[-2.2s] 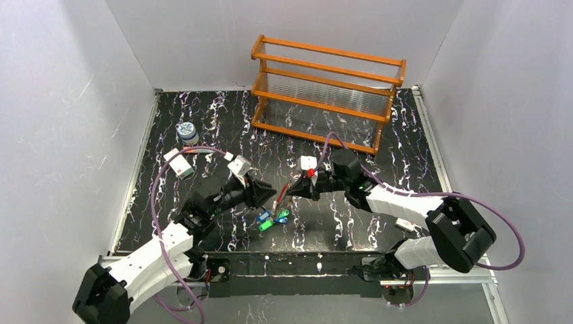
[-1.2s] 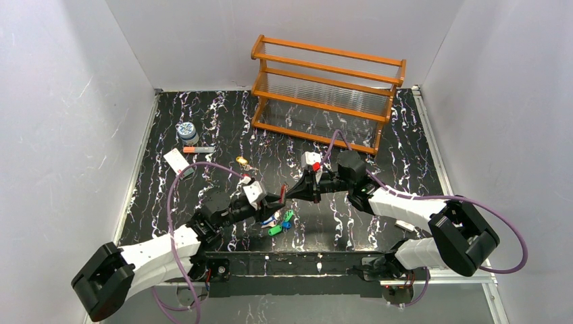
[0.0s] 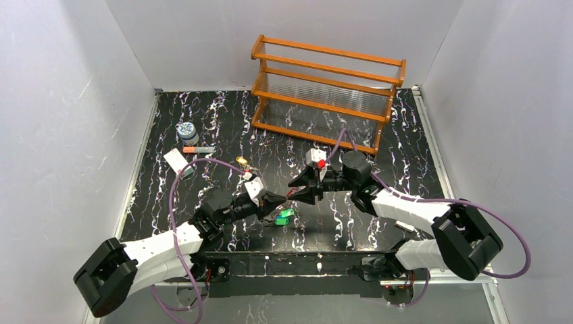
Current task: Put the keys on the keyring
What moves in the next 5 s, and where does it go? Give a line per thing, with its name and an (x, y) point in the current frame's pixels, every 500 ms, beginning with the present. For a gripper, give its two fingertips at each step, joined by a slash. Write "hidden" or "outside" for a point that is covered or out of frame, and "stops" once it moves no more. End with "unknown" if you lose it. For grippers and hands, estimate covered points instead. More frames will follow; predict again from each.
robot's left gripper: (286, 199)/(286, 199) (286, 199)/(286, 199) (280, 197)/(284, 203) (271, 196)/(278, 202) (269, 197)/(276, 202) (266, 198)/(274, 203) (269, 198)/(277, 202) stops
robot's right gripper: (288, 197)/(288, 184) (293, 194)/(293, 188) (298, 200)/(304, 192) (309, 218)/(316, 219) (295, 197)/(297, 197) (295, 188)/(306, 186) (297, 217)/(302, 215) (292, 215)/(298, 212) (289, 215)/(297, 211) (296, 199)/(302, 197) (297, 208)/(301, 207)

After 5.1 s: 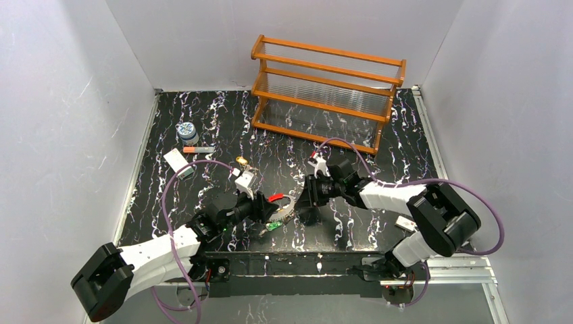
robot's left gripper: (270, 201)/(278, 204) (270, 201)/(278, 205) (270, 202)/(278, 205) (270, 201)/(278, 205) (275, 196)/(281, 203) (284, 197)/(287, 206) (293, 202)/(294, 207) (297, 203)/(298, 209) (298, 205)/(298, 205) (290, 208)/(290, 208) (282, 208)/(282, 208)
robot's right gripper: (294, 206)/(299, 205) (292, 204)/(298, 202) (293, 205)/(298, 203) (297, 205)/(297, 204) (297, 196)/(297, 196) (297, 198)/(297, 198) (296, 205)/(296, 205) (296, 206)/(296, 206) (296, 207)/(295, 202) (297, 199)/(299, 178) (297, 202)/(297, 180)

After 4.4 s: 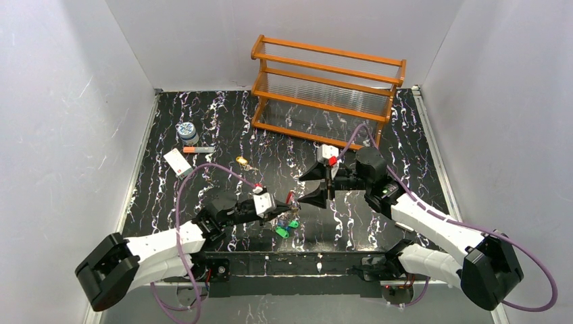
large metal keyring with red handle: (291, 205) (282, 208) (264, 185) (247, 162) (233, 154) (219, 162) (217, 162) (223, 161) (248, 171) (267, 174) (267, 174)
key with yellow tag: (244, 163) (244, 163) (244, 163) (244, 163) (244, 163) (244, 163) hidden (267, 182) (290, 185) (294, 188) (294, 188)
robot's left gripper: (291, 208)/(291, 208) (282, 210)/(282, 210) (285, 191)/(285, 191) (258, 145)/(258, 145) (236, 150)/(236, 150) (214, 152)/(214, 152) (215, 154)/(215, 154) (225, 154)/(225, 154) (253, 165)/(253, 165) (268, 171)/(268, 171) (267, 170)/(267, 170)
robot's right gripper: (297, 200)/(299, 179) (297, 201)/(298, 180) (291, 196)/(293, 176) (276, 155)/(288, 142) (262, 140)/(275, 137) (240, 162)/(252, 156) (245, 161)/(247, 160) (265, 170)/(265, 170) (295, 182)/(295, 182) (296, 183)/(300, 182) (300, 188)/(307, 187)

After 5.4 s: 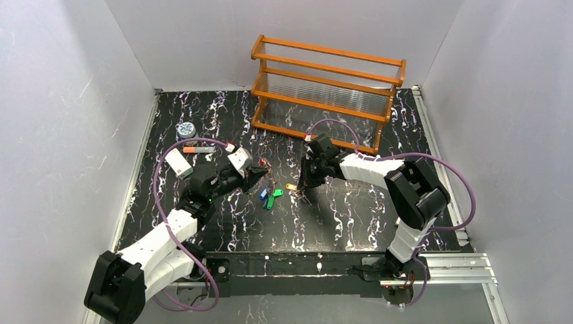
large metal keyring with red handle: (267, 174) (267, 174) (267, 174) (266, 174) (268, 176) (274, 181) (281, 187) stops
robot's left gripper: (267, 170)/(267, 170) (267, 170)/(267, 170) (267, 170)/(267, 170) (266, 169)/(266, 169) (266, 169)/(266, 169) (268, 173)/(268, 173) (277, 184)/(277, 184) (285, 187)/(285, 187) stops
robot's right gripper: (299, 187)/(299, 187) (297, 188)/(302, 188) (288, 187)/(299, 184) (297, 189)/(298, 189) (297, 185)/(297, 185) (302, 175)/(302, 175) (295, 170)/(295, 170) (290, 180)/(290, 180) (293, 186)/(293, 186) (290, 186)/(290, 186) (288, 184)/(288, 184)

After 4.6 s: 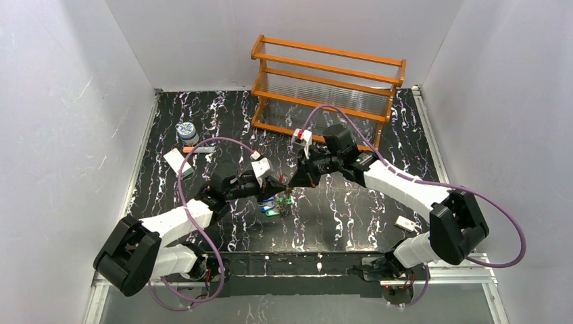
large metal keyring with red handle: (283, 190) (283, 190) (283, 190) (283, 189) (284, 188) (285, 188) (285, 189) (285, 189) (286, 191) (287, 194) (286, 202)
key with yellow tag: (289, 191) (288, 191) (289, 191) (289, 191) (290, 191) (290, 191) (289, 192) (289, 192) (291, 193) (294, 194) (301, 200)
robot's right gripper: (289, 184)/(289, 184) (288, 184)/(288, 184) (289, 184)/(289, 184) (289, 185)/(291, 183) (292, 189)/(298, 175) (292, 198)/(293, 181) (289, 193)/(289, 186) (288, 191)/(288, 181) (286, 186)/(286, 186) (289, 187)/(289, 187) (303, 196)/(303, 196)

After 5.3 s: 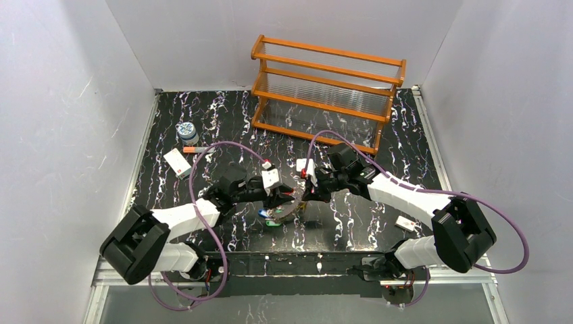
large metal keyring with red handle: (286, 204) (286, 206) (290, 203) (294, 200) (295, 198) (294, 198) (293, 201) (289, 207) (284, 213) (281, 214) (279, 214)
key with yellow tag: (303, 205) (302, 207) (300, 206) (299, 205) (298, 205) (297, 205) (297, 206) (300, 210) (302, 214) (298, 217) (296, 218)
robot's left gripper: (294, 193)/(295, 197) (299, 200)/(299, 200) (298, 198)/(298, 198) (294, 199)/(294, 199) (295, 195)/(295, 195) (295, 196)/(295, 196) (293, 190)/(295, 197) (291, 190)/(294, 199) (296, 202)/(298, 208) (297, 207)/(298, 209) (298, 208)/(298, 208)

